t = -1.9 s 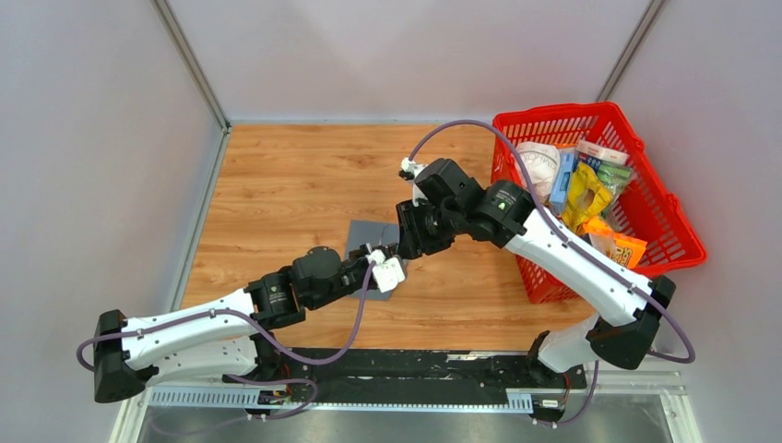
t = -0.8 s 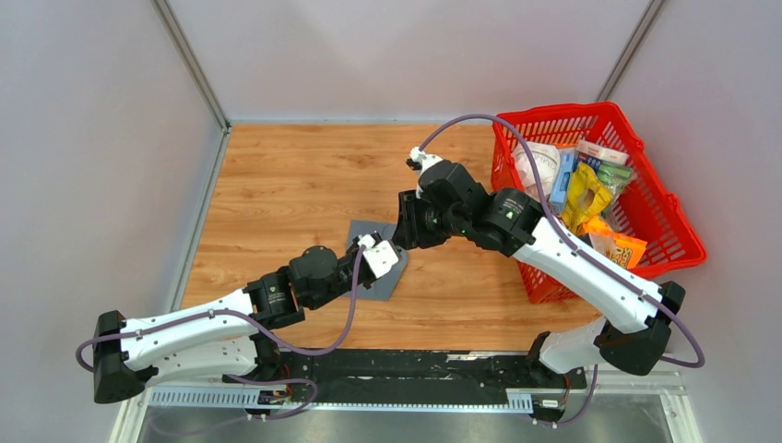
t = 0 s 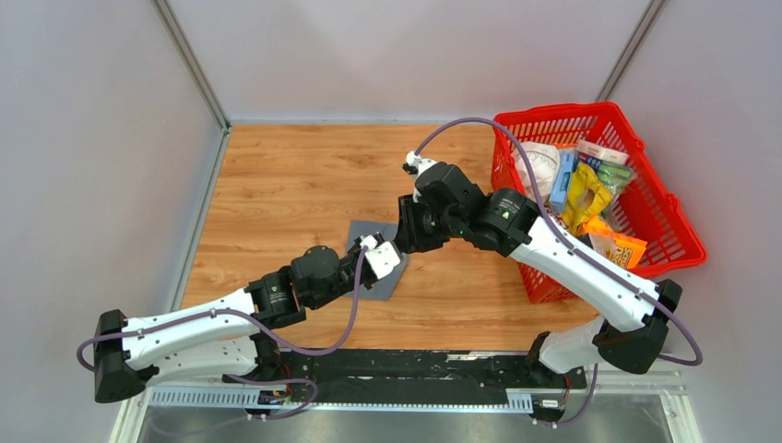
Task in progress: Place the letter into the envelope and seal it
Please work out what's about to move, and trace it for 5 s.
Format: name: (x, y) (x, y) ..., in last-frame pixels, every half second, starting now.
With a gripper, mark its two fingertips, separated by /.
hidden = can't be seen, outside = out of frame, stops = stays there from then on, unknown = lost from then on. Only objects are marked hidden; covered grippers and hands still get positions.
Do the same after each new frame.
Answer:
green and white glue stick: (400, 250) (400, 251) hidden (400, 235) (393, 237) (384, 242) (377, 246) (373, 248) stops
robot's left gripper: (399, 244)/(401, 249) (396, 241)/(403, 253) (364, 249)/(377, 256) (332, 283)/(339, 280) (345, 280)/(352, 277) (349, 281)/(354, 279) (339, 277)/(343, 276) (336, 277)/(340, 275) (349, 274)/(355, 272) (354, 283)/(354, 283) (351, 282)/(351, 282)
robot's right gripper: (395, 245)/(404, 243) (398, 243)/(405, 241) (423, 214)/(430, 213) (401, 231)/(408, 230) (392, 239)/(399, 238) (382, 238)/(388, 237) (371, 255)/(377, 253) stops

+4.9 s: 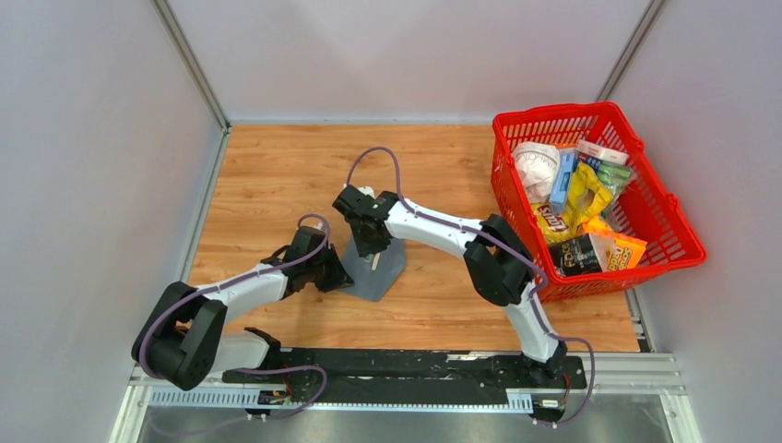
robot's right gripper: (367, 253)/(373, 251) (371, 245)/(377, 243) (369, 255)/(375, 253) (366, 262)/(372, 260) (366, 264)/(372, 262) (369, 255)/(375, 254) (373, 243)/(380, 242) (367, 251)/(373, 249) (365, 265)/(371, 263) (367, 272)/(374, 270) (368, 265)/(374, 263)

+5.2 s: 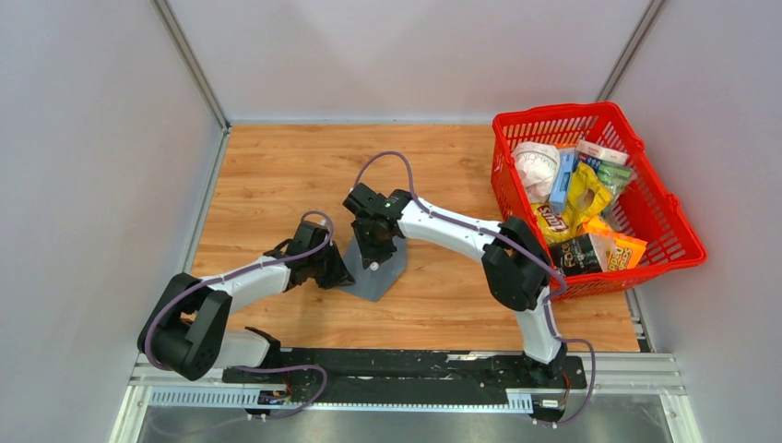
green and white glue stick: (374, 261) (379, 259) (381, 261) (380, 258) (374, 249) (368, 240) (364, 238) (362, 242) (361, 245) stops
robot's left gripper: (352, 281)/(353, 281) (352, 281)/(354, 281) (352, 281)/(354, 281) (351, 283)/(353, 282) (352, 256)/(360, 251) (355, 248)/(364, 237) (356, 243)/(363, 233) (360, 239)/(361, 237) (359, 242)/(359, 242) stops
robot's right gripper: (367, 265)/(373, 264) (372, 265)/(378, 264) (372, 268)/(378, 267) (381, 262)/(387, 261) (387, 259)/(393, 258) (366, 247)/(371, 245) (359, 249)/(364, 246) (358, 253)/(363, 250) (357, 256)/(367, 250) (361, 262)/(369, 257) (363, 262)/(366, 260)

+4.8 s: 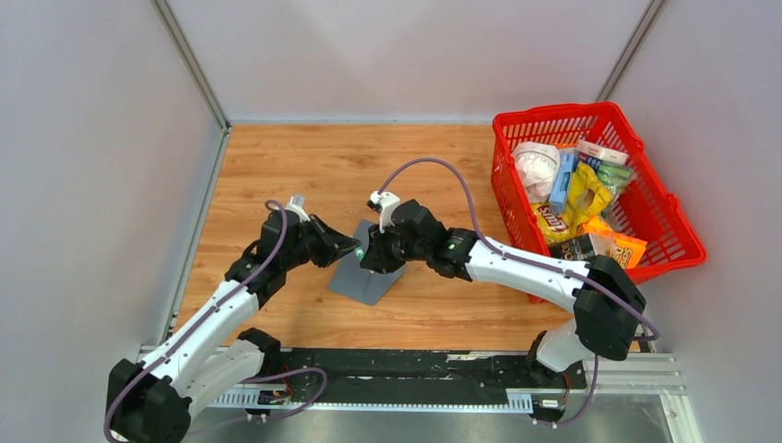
green and white glue stick: (358, 250) (356, 250) (344, 254) (339, 268) stops
robot's left gripper: (357, 243)/(357, 243) (359, 250)/(365, 243) (345, 249)/(350, 247) (340, 264)/(345, 262) (335, 266)/(340, 265) (338, 263)/(343, 261) stops
robot's right gripper: (364, 263)/(366, 261) (358, 259)/(361, 257) (375, 260)/(391, 254) (420, 280)/(425, 280) (410, 279)/(413, 279) (391, 265)/(394, 265) (371, 261)/(374, 261) (366, 259)/(370, 259) (368, 256)/(369, 256) (370, 248)/(371, 248) (371, 244)/(372, 244)

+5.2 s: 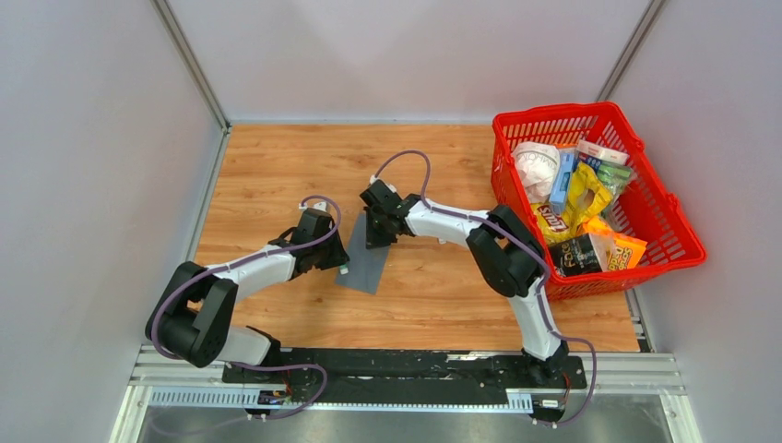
green and white glue stick: (342, 264) (342, 265) (342, 265) (350, 264) (356, 263) (357, 263) (357, 263) (357, 263) (362, 262) (374, 258) (380, 242)
robot's left gripper: (343, 261)/(347, 259) (343, 261)/(347, 259) (343, 261)/(348, 260) (352, 260)/(357, 259) (358, 259)/(362, 258) (357, 259)/(362, 258) (357, 259)/(362, 258) (357, 259)/(361, 258) (357, 261)/(362, 260) (380, 258)/(384, 258) (395, 240)/(397, 240)
robot's right gripper: (368, 246)/(369, 247) (366, 251)/(367, 251) (376, 244)/(377, 244) (375, 245)/(376, 245) (377, 246)/(379, 246) (377, 244)/(381, 244) (382, 254)/(383, 254) (390, 247)/(390, 247) (395, 242)/(398, 242) (397, 232)/(404, 232) (393, 246)/(407, 243)

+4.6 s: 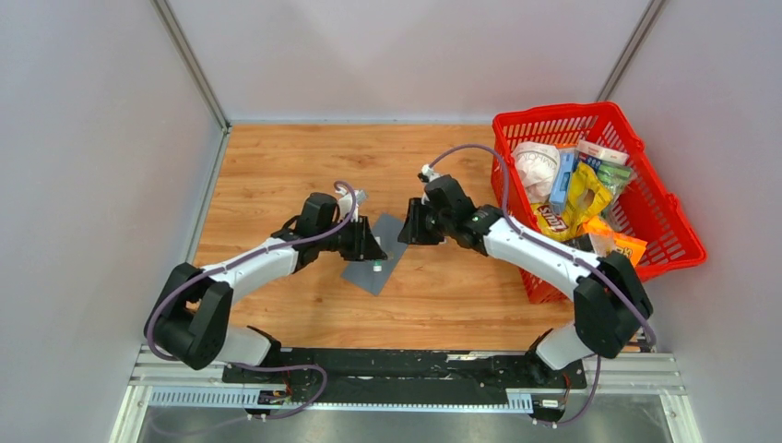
green and white glue stick: (376, 257) (380, 240) (384, 223) (383, 210) hidden hidden (386, 208) (388, 202) (383, 198) (379, 197) hidden
robot's left gripper: (383, 256)/(386, 257) (396, 235)/(398, 235) (400, 220)/(401, 221) (393, 209)/(395, 209) (384, 205)/(388, 204) (385, 204)/(389, 204) (397, 207)/(399, 208) (400, 202)/(401, 203) (392, 197)/(394, 199) (386, 191)/(389, 191) (387, 189)/(390, 189)
robot's right gripper: (399, 238)/(407, 238) (391, 248)/(404, 244) (381, 237)/(392, 232) (381, 227)/(386, 225) (380, 220)/(387, 216) (398, 205)/(426, 190) (389, 228)/(398, 211) (383, 223)/(387, 213) (381, 219)/(383, 216) (380, 209)/(387, 205) (388, 207)/(418, 187)

